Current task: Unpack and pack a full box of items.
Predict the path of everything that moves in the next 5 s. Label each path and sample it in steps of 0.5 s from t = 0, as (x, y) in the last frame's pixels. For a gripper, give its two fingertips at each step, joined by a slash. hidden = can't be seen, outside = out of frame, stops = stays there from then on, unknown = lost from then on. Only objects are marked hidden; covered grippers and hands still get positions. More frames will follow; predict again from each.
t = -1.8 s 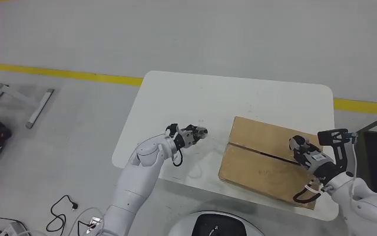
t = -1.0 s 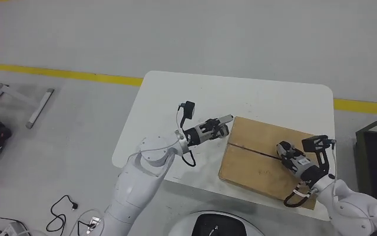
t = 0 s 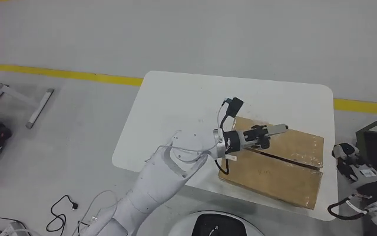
clear tape strip: (277, 150) (274, 150) (269, 148) (262, 142) (262, 142) (264, 147) (265, 153) (267, 154) (269, 152) stops
robot's left gripper: (267, 138)/(288, 127) (274, 143)/(300, 138) (203, 114)/(224, 110) (180, 117)/(199, 113) (181, 119)/(201, 116) (188, 120)/(208, 118) (191, 120)/(212, 119) (191, 121)/(212, 120) (191, 121)/(212, 120) (189, 121)/(210, 120) (183, 118)/(203, 115)
robot's right gripper: (333, 145)/(333, 145) (340, 149)/(343, 149) (298, 144)/(327, 141) (275, 129)/(293, 128) (286, 129)/(286, 129) (294, 143)/(294, 143) (291, 154)/(291, 154) (287, 163)/(315, 161) (327, 168)/(363, 173) (325, 155)/(327, 155) (251, 144)/(251, 143)

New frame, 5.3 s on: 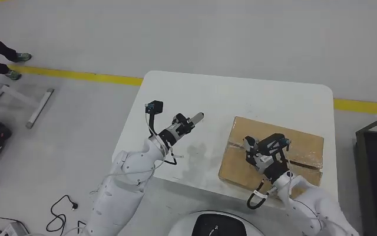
robot's right gripper: (242, 139)/(242, 139) (269, 145)/(269, 145) (294, 154)/(295, 154) (313, 152)/(314, 152) (250, 153)/(251, 152) (245, 144)/(245, 143) (282, 150)/(282, 150) (309, 151)/(309, 151) (287, 129)/(288, 129) (290, 150)/(290, 150) (295, 151)/(296, 151)

